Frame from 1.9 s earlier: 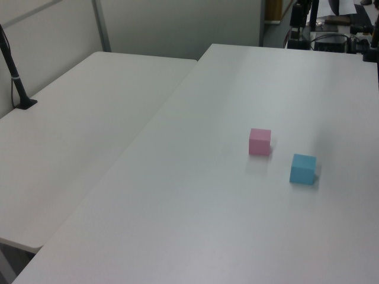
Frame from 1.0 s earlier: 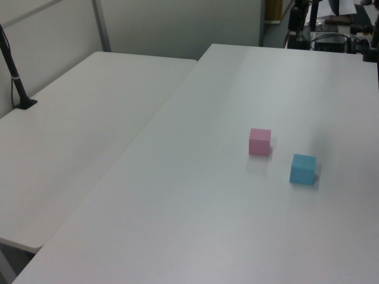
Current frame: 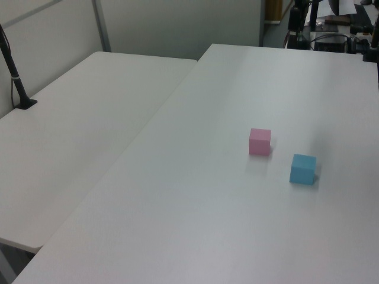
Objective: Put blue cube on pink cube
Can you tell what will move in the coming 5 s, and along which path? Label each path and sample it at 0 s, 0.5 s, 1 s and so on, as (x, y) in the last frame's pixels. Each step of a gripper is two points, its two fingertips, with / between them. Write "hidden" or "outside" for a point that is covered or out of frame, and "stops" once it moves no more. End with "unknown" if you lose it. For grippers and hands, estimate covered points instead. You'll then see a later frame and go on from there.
gripper: (299, 32)/(292, 43) (299, 32)/(292, 43) (300, 33)/(293, 44) (300, 33)/(293, 44) (300, 33)/(293, 44) (301, 33)/(294, 44) (296, 48)/(292, 61) (306, 87)/(300, 101) (308, 125)/(304, 141) (312, 146)/(310, 165) (308, 150)/(304, 169)

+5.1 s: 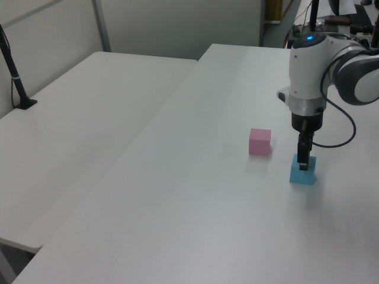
blue cube: (303, 169) (303, 169) (300, 165) (296, 123) (288, 92) (273, 92) (262, 106) (261, 116) (261, 123) stops
gripper: (307, 150)/(304, 170) (303, 156)/(299, 175) (299, 160)/(296, 173) (296, 119)/(292, 129) (286, 82)/(285, 92) (270, 88)/(268, 96) (261, 101)/(259, 110) (259, 112)/(257, 121) (261, 119)/(258, 128) (262, 115)/(258, 131) (261, 105)/(253, 120)

